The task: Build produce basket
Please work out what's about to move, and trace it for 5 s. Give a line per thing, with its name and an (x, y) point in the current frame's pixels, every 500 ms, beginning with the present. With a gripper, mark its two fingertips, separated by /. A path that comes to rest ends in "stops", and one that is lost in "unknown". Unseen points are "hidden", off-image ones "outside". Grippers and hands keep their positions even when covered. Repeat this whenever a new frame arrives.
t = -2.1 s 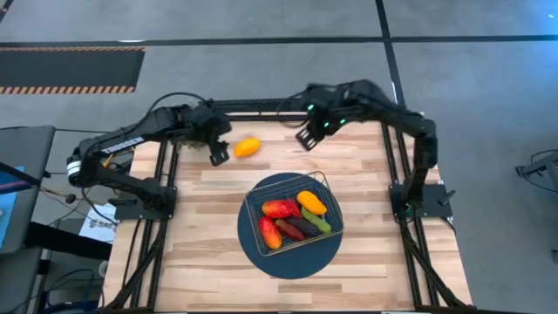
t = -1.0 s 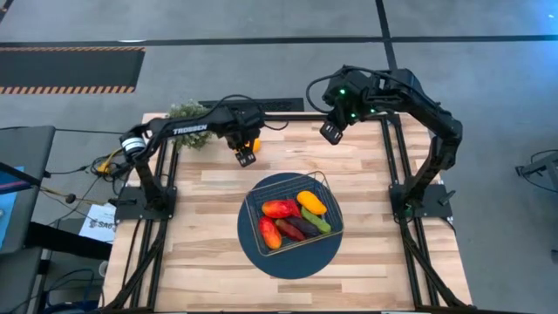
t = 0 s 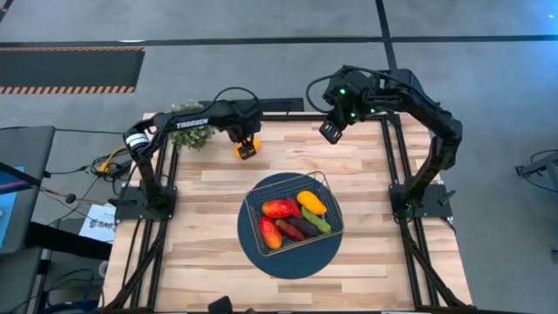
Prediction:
yellow mango: (247, 147) (251, 149) (260, 147) (266, 144) (269, 143) hidden hidden (267, 142) stops
robot's left gripper: (242, 138)/(247, 149) (241, 148)/(246, 160) (247, 147)/(252, 158) (249, 152)/(250, 153) (247, 151)/(248, 155) (270, 150)/(270, 157) (267, 147)/(267, 155) (272, 133)/(273, 147) (265, 127)/(268, 139) (260, 133)/(262, 146) (265, 136)/(267, 149)
robot's right gripper: (325, 124)/(329, 118) (324, 125)/(329, 119) (324, 124)/(328, 119) (324, 124)/(328, 119) (324, 124)/(328, 119) (323, 127)/(327, 122) (322, 133)/(326, 127) (322, 136)/(325, 130) stops

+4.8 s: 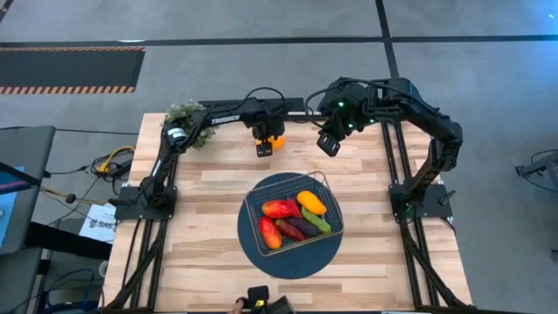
yellow mango: (270, 142) (272, 142) (271, 141) (268, 136) (272, 143) (282, 177) (293, 213) (293, 225) (293, 230) stops
robot's left gripper: (264, 136)/(265, 148) (266, 139)/(268, 147) (261, 142)/(264, 148) (260, 134)/(263, 141) (263, 137)/(265, 144) (265, 172)/(267, 180) (293, 207)/(296, 215) (288, 219)/(291, 227) (287, 222)/(293, 233) (281, 215)/(293, 234) (267, 176)/(281, 196)
robot's right gripper: (318, 134)/(322, 128) (318, 134)/(322, 128) (320, 135)/(323, 129) (323, 131)/(326, 125) (354, 92)/(354, 92) (385, 76)/(385, 76) (372, 90)/(372, 90) (364, 101)/(364, 101) (364, 101)/(364, 100) (362, 104)/(362, 104) (357, 113)/(357, 113)

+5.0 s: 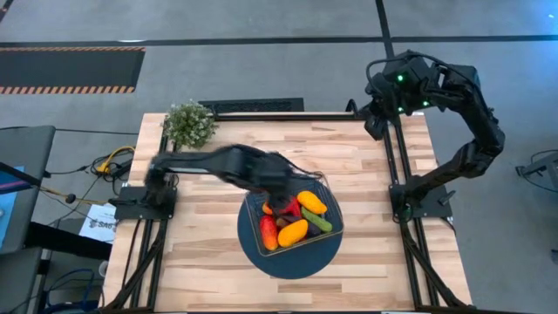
robot's left gripper: (267, 176)/(281, 196) (238, 150)/(252, 175) (218, 145)/(225, 175) (199, 142)/(206, 170) (190, 139)/(201, 164) (190, 139)/(201, 163) (190, 139)/(201, 163) (193, 144)/(204, 168) (188, 157)/(199, 178) (193, 159)/(202, 177) (194, 149)/(205, 167)
robot's right gripper: (357, 113)/(357, 113) (344, 152)/(344, 151) (340, 185)/(341, 184) (288, 207)/(289, 207) (268, 201)/(268, 201) (256, 192)/(256, 192) (260, 190)/(260, 190) (300, 174)/(300, 174) (364, 162)/(364, 162) (367, 168)/(367, 168) (382, 149)/(382, 149)

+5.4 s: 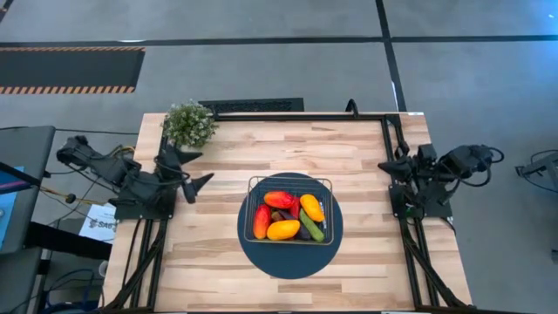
robot's left gripper: (202, 153)/(213, 173) (204, 159)/(213, 175) (206, 165)/(214, 179) (210, 172)/(215, 185) (210, 171)/(214, 183) (214, 180)/(212, 195) (214, 179)/(211, 192) (215, 186)/(213, 197) (215, 183)/(215, 183) (215, 175)/(215, 175) (218, 174)/(218, 174)
robot's right gripper: (380, 164)/(380, 164) (372, 178)/(372, 178) (359, 182)/(359, 182) (360, 177)/(360, 176) (359, 177)/(359, 177) (359, 173)/(359, 173) (360, 171)/(360, 171) (360, 171)/(360, 171) (361, 169)/(361, 169) (359, 167)/(359, 167) (356, 159)/(356, 159)

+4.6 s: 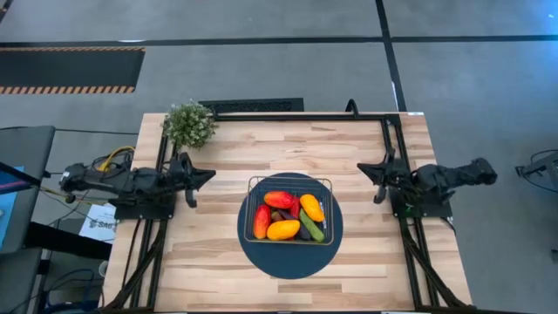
robot's left gripper: (216, 173)/(216, 173) (218, 176)/(218, 176) (220, 183)/(220, 183) stops

